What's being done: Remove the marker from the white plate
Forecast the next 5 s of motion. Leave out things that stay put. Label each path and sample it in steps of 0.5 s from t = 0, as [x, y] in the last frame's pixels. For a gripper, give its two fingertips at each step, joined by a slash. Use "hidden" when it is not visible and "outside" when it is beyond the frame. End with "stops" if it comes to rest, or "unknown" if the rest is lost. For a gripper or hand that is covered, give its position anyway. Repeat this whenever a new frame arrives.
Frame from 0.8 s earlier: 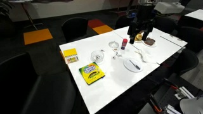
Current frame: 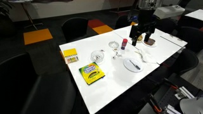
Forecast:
gripper: [145, 41]/[134, 45] [142, 39]/[131, 44] [135, 45]/[123, 48] [141, 55]/[129, 57] [153, 55]/[144, 59] [157, 52]/[149, 57] [151, 50]/[143, 54] [144, 53]/[136, 56] [142, 55]/[135, 57] [143, 58]/[138, 60] [140, 58]/[134, 61]

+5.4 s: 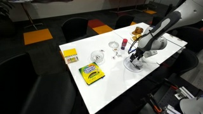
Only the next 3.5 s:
marker with dark cap: [135, 65] [135, 65] [136, 64] [140, 61] [146, 57] [151, 51] [151, 48] [147, 51]
gripper: [138, 59]/[131, 62] [136, 61]/[131, 63] [134, 61]/[133, 61] [136, 60]/[134, 60] [146, 54]/[144, 54] [150, 47]/[149, 48] [152, 44]/[151, 45] [149, 46]/[145, 46]

